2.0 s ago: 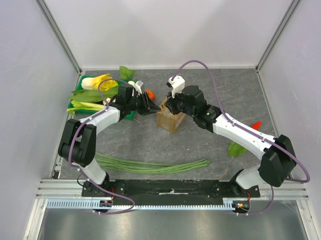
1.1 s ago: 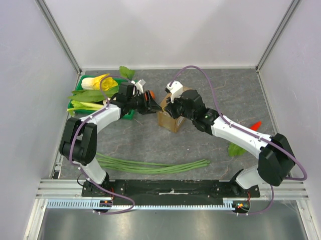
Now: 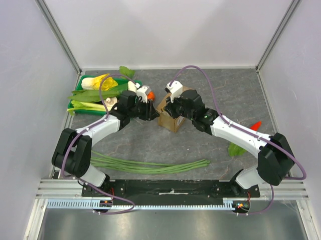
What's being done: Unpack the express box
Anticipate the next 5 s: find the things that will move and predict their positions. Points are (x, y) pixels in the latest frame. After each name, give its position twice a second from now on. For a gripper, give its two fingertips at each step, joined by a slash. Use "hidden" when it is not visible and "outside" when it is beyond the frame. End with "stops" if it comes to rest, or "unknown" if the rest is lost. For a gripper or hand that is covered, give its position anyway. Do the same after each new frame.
brown cardboard box: (177, 109) (178, 108) (180, 108) (182, 109) (181, 107) (180, 106) (179, 106) (176, 102) stops
yellow utility knife: (167, 109) (167, 109) (169, 110) (173, 112) (176, 112) (172, 109) (173, 109) (177, 113) (169, 103) (167, 105) (170, 108)
robot's left gripper: (155, 114)/(159, 115) (161, 112)/(161, 112) (161, 112)/(161, 112) (161, 110)/(161, 110) stops
robot's right gripper: (165, 107)/(166, 106) (165, 106)/(166, 106) (167, 106)/(168, 105) (173, 111)/(175, 110) (176, 110)/(177, 109) (171, 108)/(172, 107) (170, 108)/(171, 107) (176, 111)/(177, 111) (168, 102)/(169, 101) (165, 103)/(167, 102) (168, 105)/(170, 104)

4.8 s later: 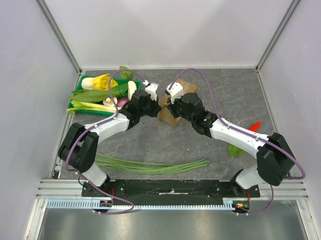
yellow utility knife: (168, 106) (174, 110) (171, 108) (169, 106) (167, 105) (167, 103) (167, 104) (172, 108) hidden hidden hidden
robot's left gripper: (160, 108)/(160, 108) (161, 108)/(161, 108) (160, 108)/(160, 108) (160, 108)/(160, 108) (160, 108)/(160, 108) (160, 108)/(160, 108) (160, 108)/(160, 108) (159, 107)/(159, 107) (156, 106)/(159, 107) (152, 102)/(157, 104) (151, 112)/(155, 112)
robot's right gripper: (167, 104)/(169, 104) (173, 108)/(174, 107) (178, 112)/(179, 111) (172, 104)/(174, 103) (165, 104)/(166, 103) (165, 101)/(166, 100) (165, 102)/(166, 101) (172, 108)/(173, 107) (178, 105)/(180, 104) (195, 81)/(197, 81) (199, 83)/(200, 83)

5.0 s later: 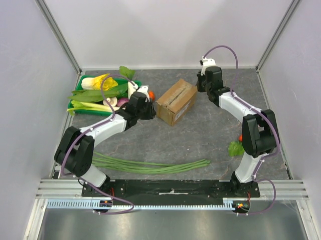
brown cardboard box: (177, 102) (176, 106) (175, 112) (174, 114) stops
yellow utility knife: hidden hidden (201, 110) (196, 114) (180, 105) (169, 100) (166, 100) stops
robot's left gripper: (151, 113)/(155, 113) (152, 106)/(156, 105) (154, 102)/(158, 102) (146, 98)/(152, 97) (150, 100)/(158, 100) (151, 106)/(159, 106) (150, 106)/(158, 106) (149, 105)/(158, 104) (150, 102)/(159, 101) (150, 100)/(158, 100) (153, 101)/(157, 101)
robot's right gripper: (198, 83)/(199, 83) (197, 94)/(198, 94) (196, 115)/(197, 115) (202, 108)/(203, 108) (181, 101)/(182, 100) (168, 99)/(169, 98) (163, 100)/(164, 99) (162, 99)/(163, 97) stops

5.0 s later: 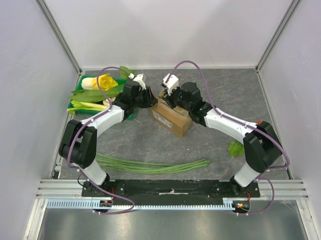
yellow utility knife: (165, 98) (164, 99) (163, 100) (163, 100) (164, 101) (169, 102) (173, 101) hidden hidden hidden (195, 107)
robot's left gripper: (153, 101)/(157, 101) (153, 101)/(157, 101) (156, 100)/(156, 100) (156, 100)/(156, 100) (156, 101)/(156, 101) (156, 101)/(156, 101) (156, 101)/(158, 101) (152, 96)/(160, 97) (144, 114)/(152, 113) (154, 112)/(160, 110) (153, 110)/(160, 108)
robot's right gripper: (162, 96)/(163, 95) (161, 98)/(162, 97) (161, 98)/(162, 97) (163, 99)/(163, 98) (164, 100)/(165, 99) (170, 102)/(171, 100) (171, 92)/(172, 91) (172, 93)/(173, 91) (194, 93)/(195, 93) (193, 108)/(195, 108) (196, 108)/(198, 108)

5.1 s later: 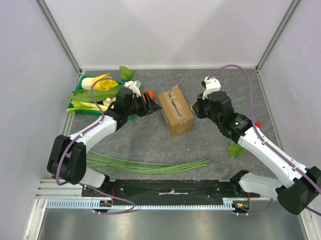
yellow utility knife: (195, 107) (180, 116) (180, 114) hidden hidden hidden hidden (183, 119) stops
robot's left gripper: (154, 110)/(161, 108) (162, 122)/(168, 118) (163, 121)/(168, 118) (163, 122)/(169, 118) (165, 126)/(172, 121) (166, 126)/(172, 122) (166, 128)/(174, 124) (167, 130)/(174, 126) (169, 131)/(176, 125) (167, 129)/(177, 122) (169, 128)/(175, 123)
robot's right gripper: (193, 106)/(195, 105) (180, 114)/(181, 114) (180, 111)/(182, 111) (179, 112)/(181, 112) (178, 113)/(179, 113) (176, 105)/(178, 105) (181, 108)/(183, 107) (184, 117)/(185, 117) (184, 119)/(186, 119) (182, 121)/(183, 120) (181, 121)/(183, 120)

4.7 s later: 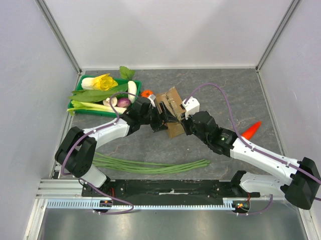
brown cardboard box: (173, 112) (174, 112) (175, 113) (175, 113) (175, 113) (175, 113) (175, 113) (175, 113) (180, 113) (182, 113) (183, 114)
robot's left gripper: (168, 127)/(177, 121) (169, 128)/(175, 123) (169, 128)/(175, 124) (169, 128)/(175, 124) (169, 128)/(175, 124) (168, 128)/(175, 124) (167, 124)/(175, 120) (162, 123)/(170, 119) (166, 117)/(174, 115) (164, 111)/(171, 108) (158, 111)/(165, 109)
robot's right gripper: (181, 121)/(182, 120) (182, 121)/(183, 120) (181, 116)/(182, 115) (181, 119)/(182, 118) (180, 118)/(181, 118) (178, 120)/(180, 119) (180, 112)/(182, 111) (192, 113)/(194, 112) (187, 120)/(189, 119) (182, 123)/(184, 123) (181, 123)/(183, 123)

